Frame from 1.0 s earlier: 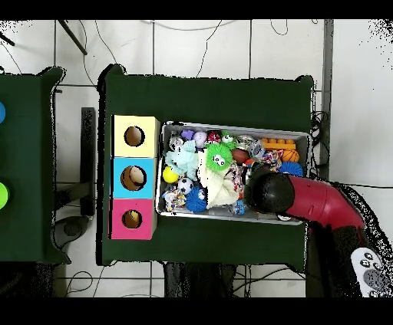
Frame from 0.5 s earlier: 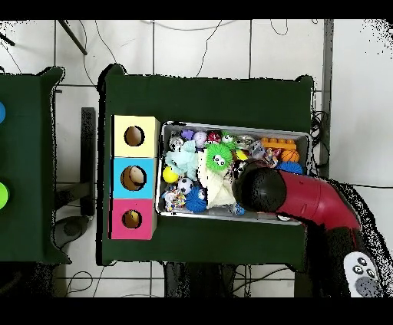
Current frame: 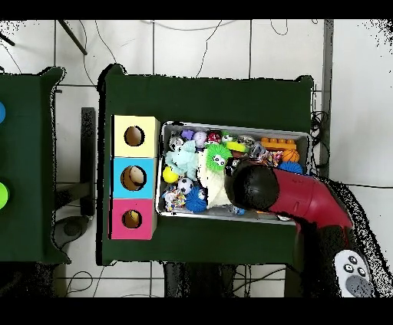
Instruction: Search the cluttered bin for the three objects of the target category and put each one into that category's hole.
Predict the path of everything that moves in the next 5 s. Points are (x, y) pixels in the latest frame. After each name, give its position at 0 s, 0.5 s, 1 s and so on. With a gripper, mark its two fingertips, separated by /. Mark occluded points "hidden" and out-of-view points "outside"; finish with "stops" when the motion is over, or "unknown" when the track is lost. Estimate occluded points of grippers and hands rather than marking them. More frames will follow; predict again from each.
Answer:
cream cloth: (217, 182) (217, 182) (217, 182) (217, 182) (217, 181) (218, 179) (218, 176) (218, 174) (221, 172) (242, 170) (252, 162)
green spiky ball with eyes: (218, 158) (218, 158) (218, 158) (218, 158) (218, 158) (220, 157) (222, 156) stops
gripper: (238, 163)/(252, 164) (200, 162)/(214, 164) (182, 165)/(194, 170) (198, 183)/(208, 188) (199, 182)/(209, 187) (207, 181)/(207, 181) (208, 181)/(208, 181) (213, 177)/(213, 177) (220, 171)/(220, 171) (247, 164)/(247, 164) (280, 161)/(281, 162)

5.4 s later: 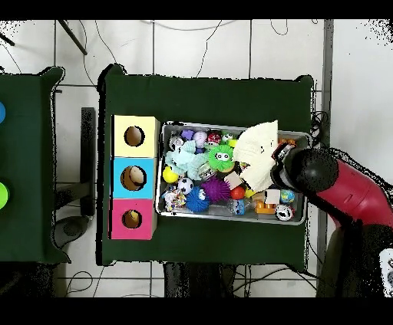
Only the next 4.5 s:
gripper: (286, 154)/(297, 162) (279, 151)/(290, 159) (266, 146)/(277, 154) (249, 145)/(261, 151) (224, 130)/(236, 135) (204, 116)/(216, 122) (193, 117)/(204, 123) (190, 128)/(200, 135) (183, 146)/(194, 153) (195, 138)/(205, 145)

